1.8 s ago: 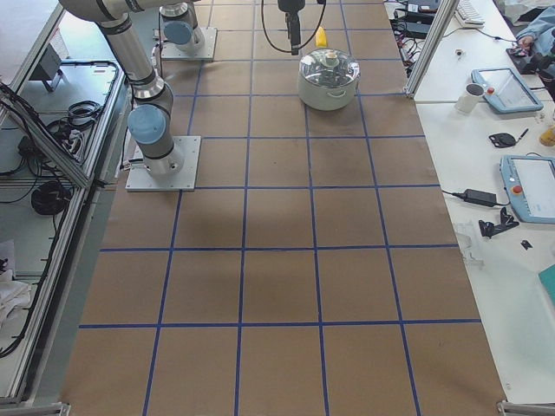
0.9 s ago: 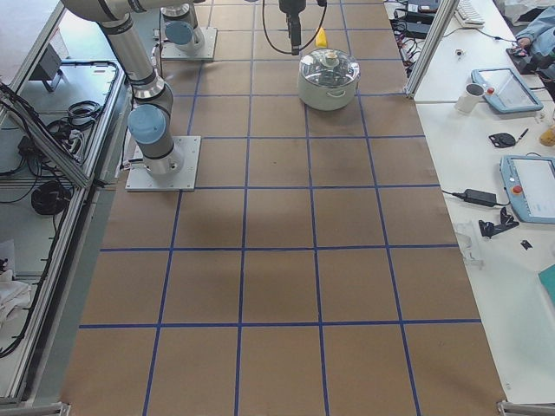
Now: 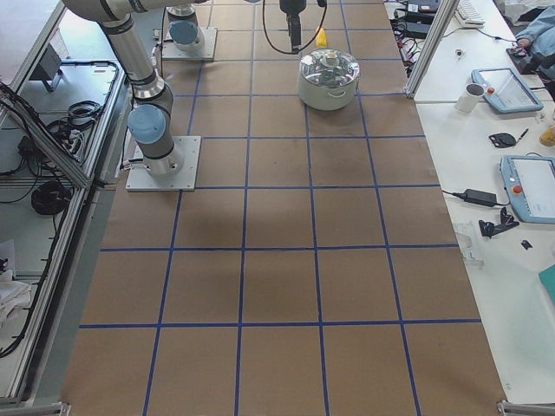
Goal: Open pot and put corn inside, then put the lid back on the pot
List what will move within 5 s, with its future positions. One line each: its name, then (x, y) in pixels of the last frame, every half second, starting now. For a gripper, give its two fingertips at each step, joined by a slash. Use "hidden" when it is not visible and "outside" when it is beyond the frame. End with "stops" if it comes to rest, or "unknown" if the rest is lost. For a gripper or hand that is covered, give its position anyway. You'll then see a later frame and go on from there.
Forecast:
yellow corn cob: (321, 38) (321, 38) (321, 38) (321, 38) (321, 38) (323, 32) (326, 24) (327, 20) hidden hidden hidden
robot's left gripper: outside (327, 11)/(310, 15) (332, 25)/(316, 28) (331, 36)/(314, 37) (329, 41)/(313, 42) (327, 44)/(313, 44) (325, 35)/(317, 35) (329, 18)/(322, 20) (330, 16)/(324, 18) (331, 19)/(324, 21) (331, 21)/(324, 22)
robot's right gripper: (293, 39)/(296, 55) (293, 39)/(296, 55) (293, 39)/(296, 55) (293, 40)/(296, 56) (293, 40)/(296, 56) (294, 42)/(298, 58) (303, 41)/(306, 56) (326, 41)/(329, 56) (335, 44)/(337, 58) (335, 49)/(336, 63) (334, 54)/(336, 67)

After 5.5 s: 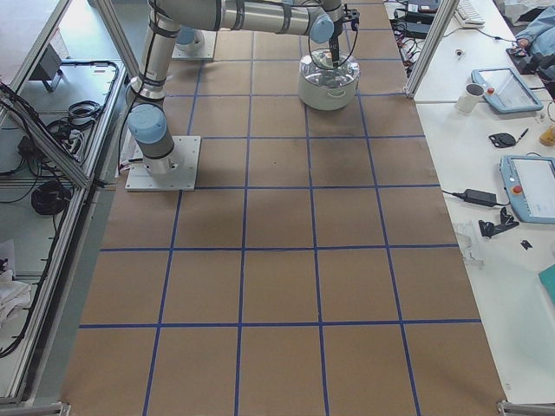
glass pot lid: (330, 68) (330, 66) (330, 65) (321, 58) (310, 51) (297, 54) (296, 55) (297, 55) (297, 55) (300, 54) (308, 53)
yellow corn cob: hidden hidden hidden hidden (329, 24) (333, 43) (333, 59) (330, 69) (328, 75) (327, 79) (327, 79)
robot's left gripper: (331, 22)/(325, 24) (331, 24)/(325, 25) (332, 24)/(325, 25) (332, 22)/(325, 24) (331, 33)/(324, 35) (336, 46)/(329, 49) (335, 62)/(328, 65) (334, 67)/(326, 71) (339, 60)/(321, 68) (337, 34)/(322, 45) (335, 11)/(325, 21)
robot's right gripper: (335, 57)/(337, 69) (335, 59)/(336, 67) (335, 56)/(336, 64) (333, 41)/(335, 48) (316, 36)/(319, 44) (304, 39)/(306, 47) stops

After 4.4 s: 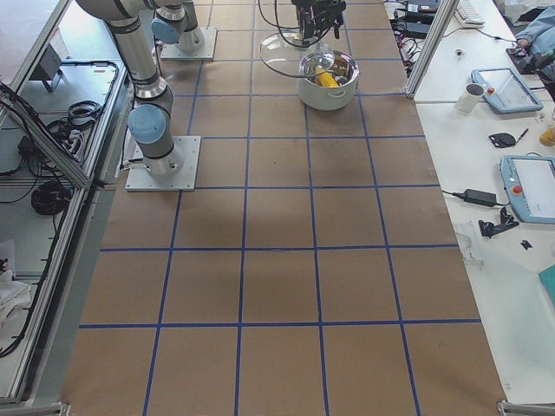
glass pot lid: (297, 55) (306, 53) (315, 52) (323, 51) (324, 55) (326, 59) (327, 63) (329, 66) stops
robot's left gripper: (337, 42)/(321, 52) (337, 13)/(325, 24) (323, 2)/(317, 13) outside outside outside outside stops
robot's right gripper: (304, 40)/(306, 48) (303, 40)/(306, 48) (316, 40)/(319, 48) (327, 39)/(329, 47) (329, 45)/(330, 52) (330, 50)/(332, 57) (333, 54)/(335, 61) (334, 56)/(336, 63) stops

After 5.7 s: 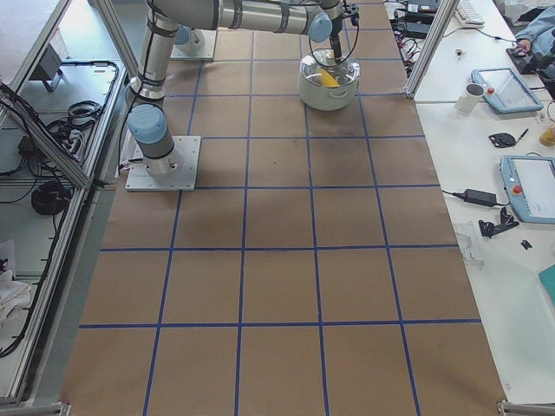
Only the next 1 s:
robot's right gripper: (335, 52)/(339, 65) (326, 44)/(329, 58) (298, 47)/(299, 62)

